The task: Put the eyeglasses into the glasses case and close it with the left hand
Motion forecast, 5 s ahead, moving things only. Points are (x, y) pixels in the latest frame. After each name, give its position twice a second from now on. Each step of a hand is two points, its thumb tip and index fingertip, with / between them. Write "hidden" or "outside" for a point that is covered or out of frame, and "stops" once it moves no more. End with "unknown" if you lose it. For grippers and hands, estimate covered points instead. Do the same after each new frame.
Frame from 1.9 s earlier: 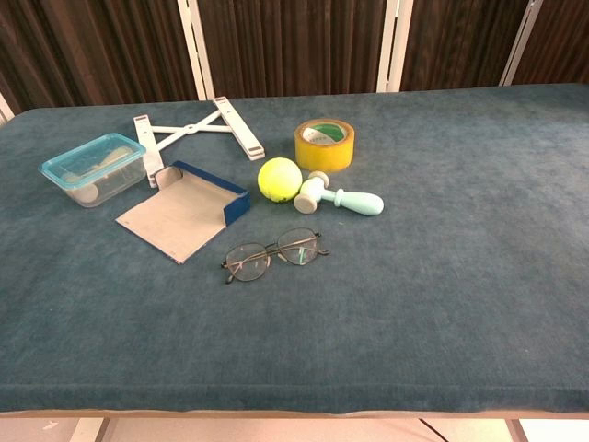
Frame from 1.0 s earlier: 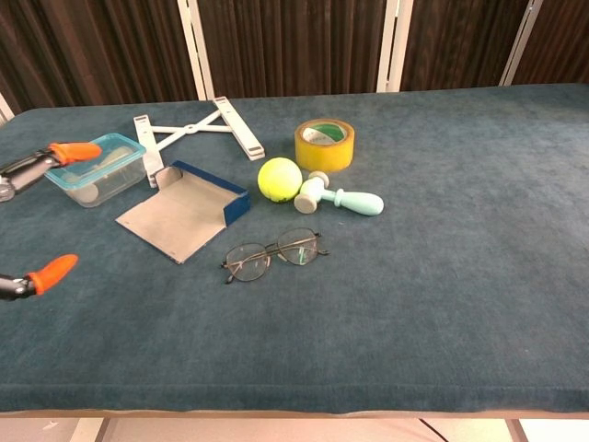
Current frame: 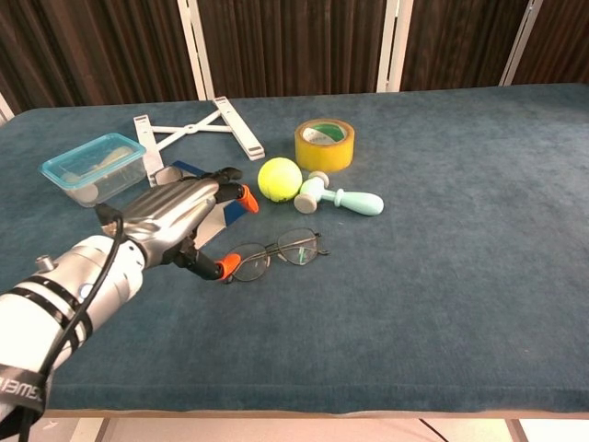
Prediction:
wire-frame eyeglasses: (273, 254) (273, 254) (274, 254) (274, 253) (268, 250) (268, 250) (263, 246) (239, 231) (188, 180) (165, 167) (169, 175)
blue glasses case: (185, 209) (185, 209) (185, 209) (182, 208) (170, 206) stops
left robot hand: (239, 257)/(256, 210) (251, 277)/(270, 225) (258, 277)/(275, 215) (258, 276)/(273, 217) (243, 262)/(257, 211) (254, 250)/(265, 227) (256, 249)/(261, 239) (235, 226)/(235, 221) (184, 175)/(184, 171) (162, 162)/(163, 158) (166, 170)/(166, 166)

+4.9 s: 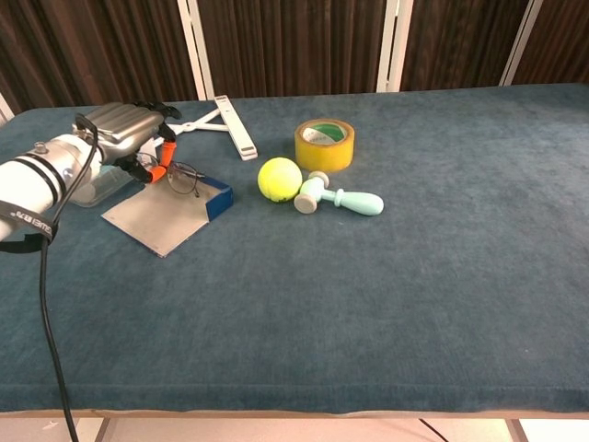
wire-frame eyeglasses: (167, 174) (178, 179) (186, 185) (187, 190) (187, 192) (187, 192) (187, 192) (187, 192) (187, 192) (190, 190) (194, 188)
blue glasses case: (169, 205) (169, 205) (170, 205) (170, 205) (170, 205) (170, 205) (170, 205) (170, 205) (170, 205) (174, 200) (180, 194)
left robot hand: (164, 168)/(164, 165) (175, 175)/(175, 172) (182, 182)/(185, 177) (186, 182)/(197, 166) (186, 174)/(206, 138) (125, 214)/(153, 168) (126, 233)/(155, 189) (128, 245)/(158, 202) (133, 243)/(165, 198) (140, 232)/(165, 188) (145, 218)/(162, 190)

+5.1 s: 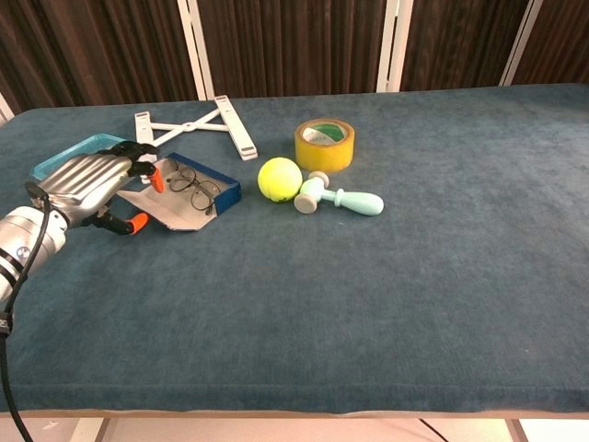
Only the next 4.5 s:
wire-frame eyeglasses: (194, 188) (194, 188) (190, 191) (164, 206) (146, 219) (144, 220) (144, 219) (140, 217) hidden hidden
blue glasses case: (181, 193) (183, 192) (180, 192) (154, 205) (134, 217) stops
left robot hand: (146, 215)/(161, 191) (150, 211)/(156, 201) (149, 208)/(153, 202) (117, 207)/(122, 202) (103, 216)/(109, 211) (122, 205)/(126, 198) (135, 198)/(139, 188) (139, 192)/(151, 182) (138, 187)/(156, 133) outside

